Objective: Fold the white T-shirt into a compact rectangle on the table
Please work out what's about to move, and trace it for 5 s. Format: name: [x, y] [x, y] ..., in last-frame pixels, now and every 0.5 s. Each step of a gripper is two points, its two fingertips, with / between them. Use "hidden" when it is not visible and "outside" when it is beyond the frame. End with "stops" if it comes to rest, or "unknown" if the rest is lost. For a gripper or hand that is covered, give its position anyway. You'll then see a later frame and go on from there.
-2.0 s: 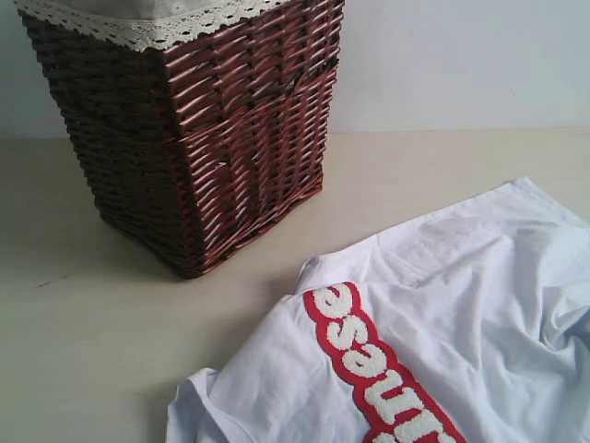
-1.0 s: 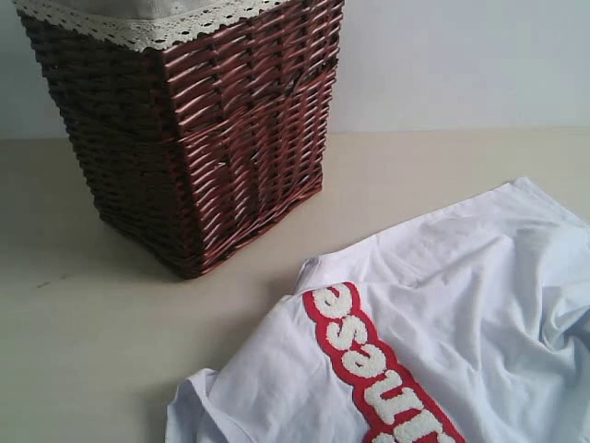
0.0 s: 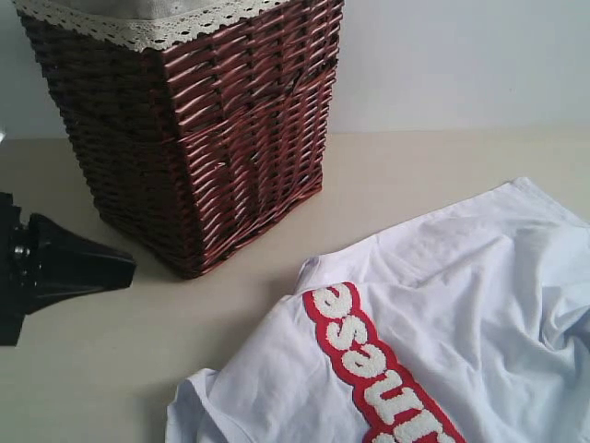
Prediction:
brown wicker basket: [192, 118] [192, 118] [192, 118] [192, 118] [192, 118] [208, 113] [128, 102] [121, 105] [118, 105] stops
robot's left gripper: [133, 271]/[133, 271] [138, 280]/[138, 281] [138, 251]/[138, 252] [179, 261]/[189, 283] [211, 187]/[211, 188] [229, 169]/[230, 169] [43, 112]/[43, 112] [58, 92]/[59, 92] [70, 42]/[71, 42] [154, 295]/[154, 299] [183, 326]/[185, 348]

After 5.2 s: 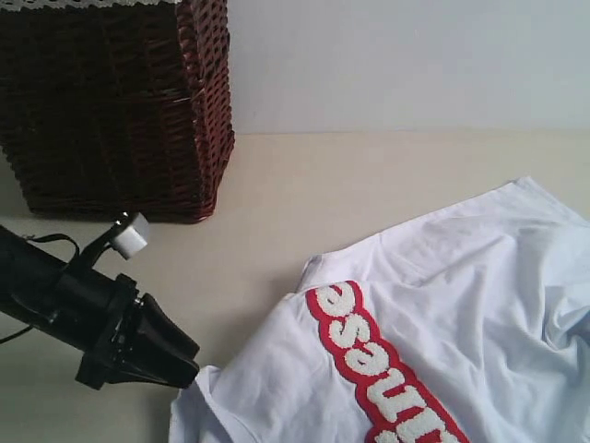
robot's left gripper: [199, 356]/[198, 380] [216, 394]/[216, 397] [221, 365]/[221, 366] [200, 317]/[215, 345] [211, 359]/[224, 378] [204, 376]/[213, 392] [227, 377]/[227, 380] outside [257, 327]/[258, 354] [257, 264]/[278, 304] [266, 319]/[269, 367]

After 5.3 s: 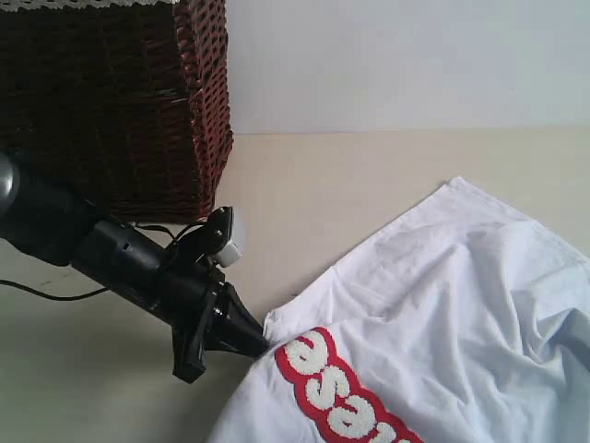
white T-shirt with red lettering: [430, 340] [395, 330] [430, 352] [433, 356] [431, 356] [429, 355] [425, 354] [418, 351] [391, 347] [365, 344] [355, 343]
robot's left gripper: [268, 344]/[268, 352] [248, 235]/[248, 238] outside [342, 363]/[340, 427] [281, 278]/[299, 323] [289, 303]/[314, 339] [311, 334]/[313, 336] [292, 281]/[293, 282] [220, 232]/[221, 233] [175, 199]/[176, 200] [181, 198]/[182, 199]

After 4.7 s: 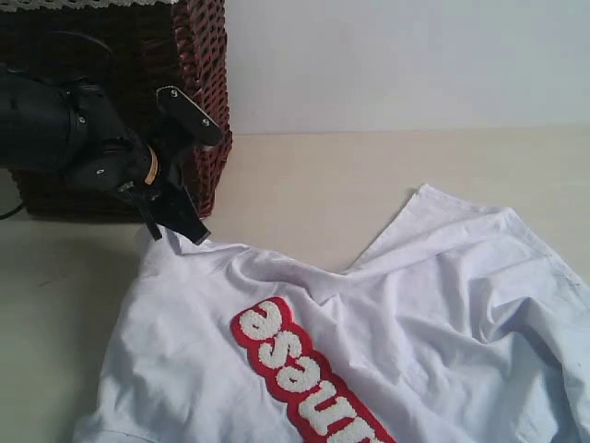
robot's left gripper: [177, 201]/[178, 202] [192, 191]/[193, 193] [154, 172]/[212, 222] [154, 260]/[205, 303] [207, 229]/[212, 248] [199, 257]/[198, 303] [223, 276]/[223, 285] [231, 235]/[231, 236] [156, 306]/[157, 307] [117, 305]/[118, 305] [139, 307]/[140, 308]

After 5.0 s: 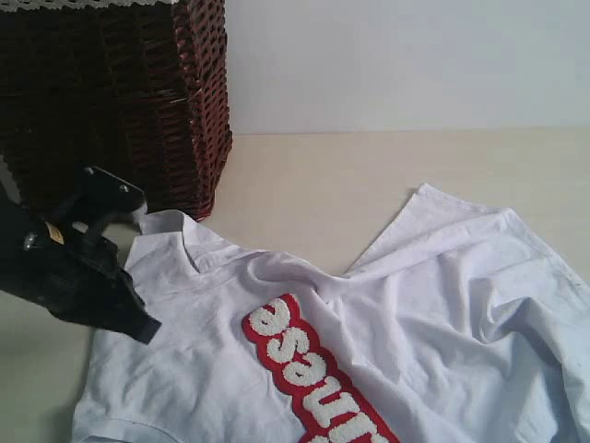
white T-shirt with red lettering: [353, 341] [353, 341] [353, 341] [353, 341] [351, 341] [340, 339] [330, 337] [321, 337] [312, 337] [306, 337] [306, 337]
robot's left gripper: [139, 307]/[140, 308] [195, 430]/[195, 431] outside [205, 433]/[205, 434] outside [136, 430]/[136, 431] [80, 440]/[80, 441] [75, 421]/[75, 422] [4, 157]/[5, 157] outside outside

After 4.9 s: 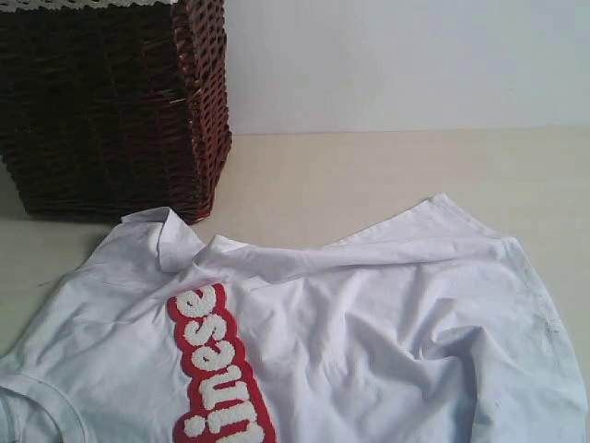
white T-shirt with red lettering: [306, 337] [306, 337] [306, 337] [306, 337] [306, 337] [306, 337] [306, 337] [313, 332] [319, 329] [320, 328] [327, 328]
robot's right gripper: outside outside outside outside [496, 178]/[497, 177] [450, 170]/[451, 170] [422, 234]/[422, 234] [434, 217]/[435, 216] [432, 213]/[447, 196] [574, 379]/[547, 344] outside

